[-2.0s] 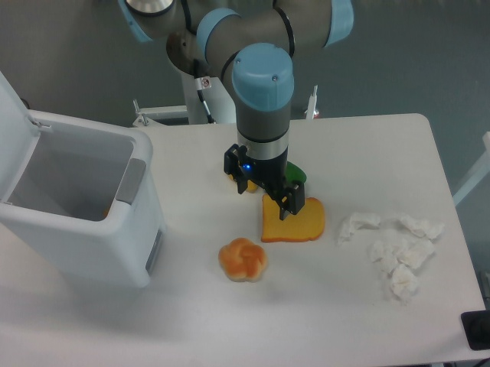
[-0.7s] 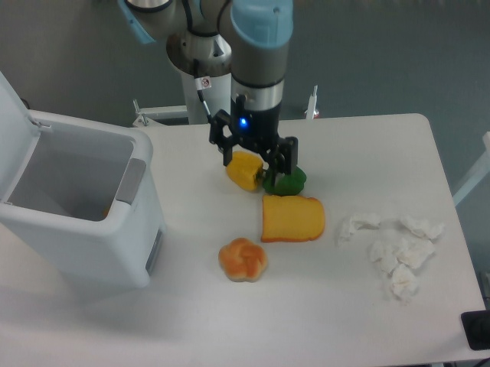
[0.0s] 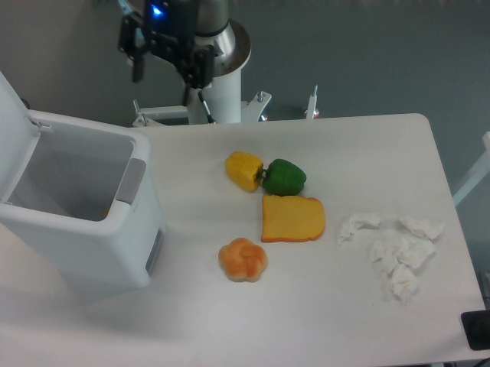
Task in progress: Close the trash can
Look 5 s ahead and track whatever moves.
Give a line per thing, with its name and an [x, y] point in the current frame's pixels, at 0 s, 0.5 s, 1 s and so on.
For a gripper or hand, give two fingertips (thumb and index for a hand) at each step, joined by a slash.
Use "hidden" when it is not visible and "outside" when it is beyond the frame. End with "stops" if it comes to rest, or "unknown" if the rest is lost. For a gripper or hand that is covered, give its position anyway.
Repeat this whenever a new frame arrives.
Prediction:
white trash can lid: [11, 138] [11, 138] [11, 138] [11, 138] [11, 138] [11, 138] [11, 138] [11, 137] [11, 135] [15, 133] [21, 134]
gripper: [182, 98]/[135, 76] [122, 91]/[82, 62] [75, 74]/[33, 40] [52, 84]/[5, 48] [41, 87]/outside [32, 93]/outside [28, 97]/outside [33, 105]/outside [42, 108]/outside [61, 112]/[7, 80] [86, 117]/[30, 88]

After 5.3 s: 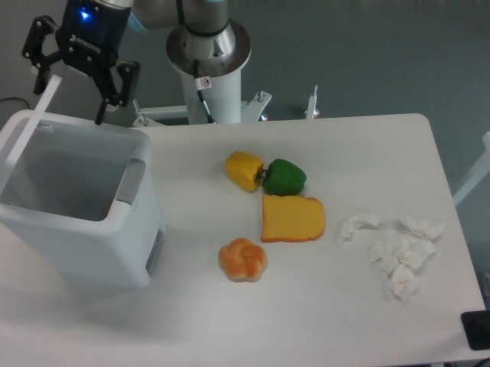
white trash can lid: [25, 134] [35, 147] [45, 155] [54, 161] [29, 148] [10, 138] stops
gripper: [95, 121]/[38, 92] [115, 132]/[57, 106] [138, 150]/[80, 126] [155, 172]/[98, 152] [166, 191]/[109, 172] [178, 203]/[122, 187] [150, 182]/[90, 162] [49, 90]/outside outside outside [30, 102]/outside

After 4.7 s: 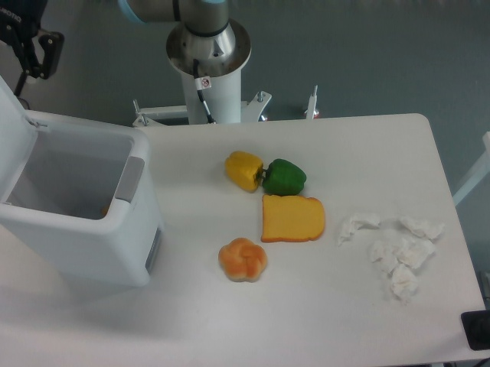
white trash can lid: [10, 138] [11, 134] [20, 135] [33, 143] [44, 153] [56, 164] [59, 166] [61, 169] stops
hand on the left: outside outside outside outside outside outside outside outside outside [47, 336]/[15, 317] [15, 208]/[0, 191]
gripper: [13, 92]/outside [39, 109]/outside [83, 119]/[16, 98] [111, 153]/[46, 137] [149, 171]/[87, 160] [157, 180]/[97, 171] [162, 188]/[103, 179] [170, 193]/[113, 186] [179, 190]/[121, 184] [271, 192]/[213, 185] [368, 216]/[318, 201]

